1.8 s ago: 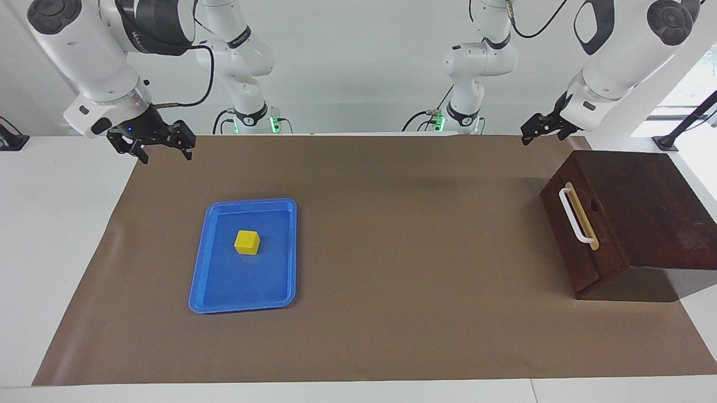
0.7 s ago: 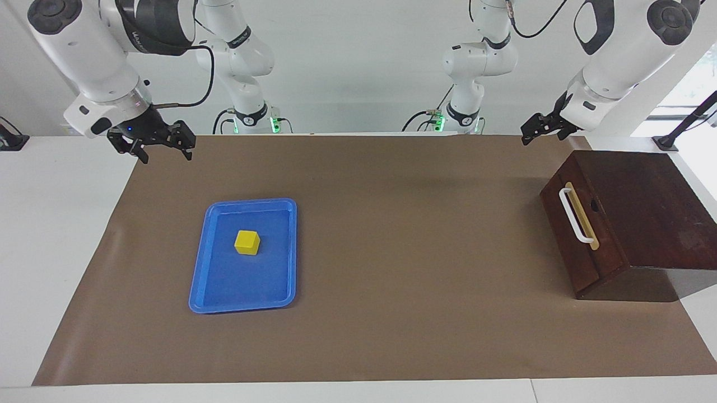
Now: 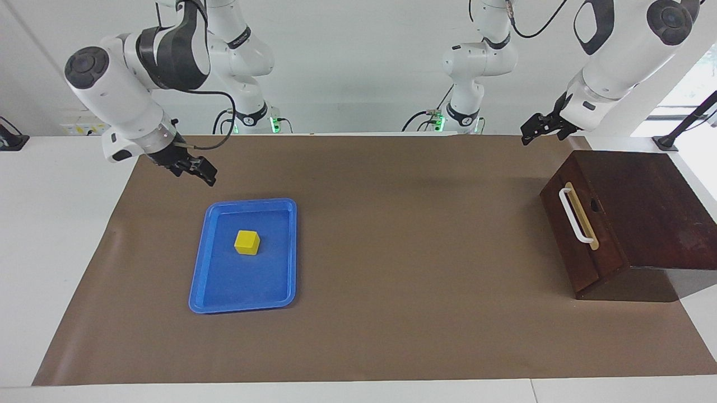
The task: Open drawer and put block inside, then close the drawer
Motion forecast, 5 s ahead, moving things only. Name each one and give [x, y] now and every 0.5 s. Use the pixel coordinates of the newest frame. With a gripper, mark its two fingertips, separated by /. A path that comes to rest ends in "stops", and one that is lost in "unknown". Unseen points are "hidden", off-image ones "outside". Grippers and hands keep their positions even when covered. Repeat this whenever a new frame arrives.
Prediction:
yellow block: [247, 242] [247, 242] [247, 242] [247, 242] [247, 242] [247, 242] [249, 241] [254, 240] [282, 228] [325, 212] [357, 202]
wooden drawer with white handle: [616, 222] [616, 222] [616, 222] [616, 222] [616, 222] [616, 222] [592, 222] [569, 222] stops
robot's left gripper: [526, 141]/[559, 136] [524, 143]/[558, 139] [530, 164]/[566, 159] [545, 203]/[585, 197] [554, 226]/[593, 224] [543, 228]/[580, 224] [506, 233]/[541, 228] [486, 231]/[520, 226] [491, 213]/[525, 203] [477, 203]/[490, 178] [431, 197]/[428, 168]
robot's right gripper: [182, 174]/[212, 183] [232, 199]/[241, 222] [243, 211]/[244, 239] [237, 220]/[235, 248] [242, 223]/[240, 249] [242, 225]/[240, 250] [246, 231]/[246, 246] [246, 230]/[247, 246] [275, 219]/[277, 236] [319, 202]/[322, 220] [358, 189]/[363, 207]

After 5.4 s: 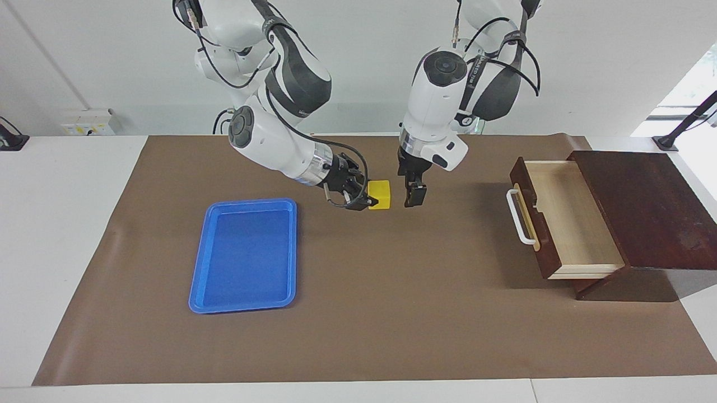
yellow block: [379, 195] [380, 194] [380, 194] [381, 194] [382, 194] [466, 186] [549, 190] [556, 194] [558, 200] [550, 204] [550, 204]
robot's left gripper: [409, 209]/[400, 180] [405, 217]/[394, 188] [386, 210]/[379, 182] [387, 209]/[382, 191] [387, 208]/[382, 191] [458, 203]/[450, 185] [557, 204]/[547, 186] [577, 208]/[567, 191] [557, 215]/[547, 199] [574, 210]/[556, 183] [517, 216]/[508, 188]
robot's right gripper: [371, 184]/[376, 201] [371, 184]/[376, 201] [372, 183]/[378, 200] [372, 183]/[377, 201] [372, 183]/[377, 201] [360, 181]/[367, 211] [305, 184]/[310, 214] [283, 174]/[286, 204] [259, 171]/[269, 195] [228, 175]/[248, 194] [182, 180]/[218, 182]

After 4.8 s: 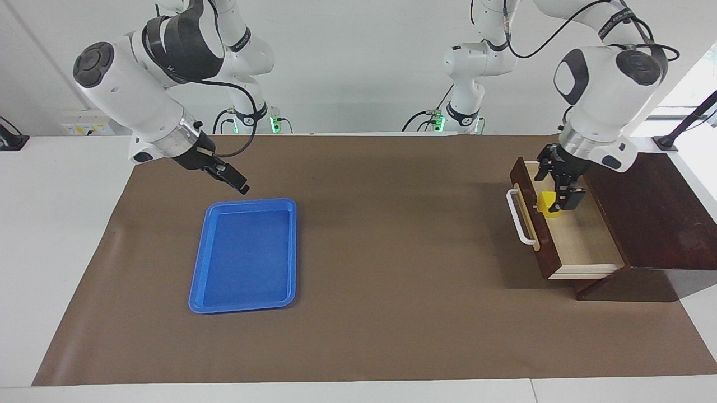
yellow block: [549, 204] [553, 204] [573, 204] hidden hidden hidden hidden hidden hidden hidden hidden
wooden drawer with white handle: [569, 222] [570, 222] [589, 222] [606, 222] [612, 222] stops
robot's left gripper: [525, 212]/[514, 183] [531, 220]/[521, 191] [564, 219]/[552, 191] [584, 216]/[571, 189] [588, 216]/[574, 188] [592, 215]/[578, 188] [575, 210]/[567, 182] [541, 170]/[561, 150] [530, 160]/[562, 151] [527, 153]/[561, 149] [531, 153]/[566, 150]
robot's right gripper: [200, 179]/[232, 187] [158, 165]/[200, 163] [146, 135]/[188, 133] [151, 153]/[192, 151] [151, 158]/[191, 156] stops

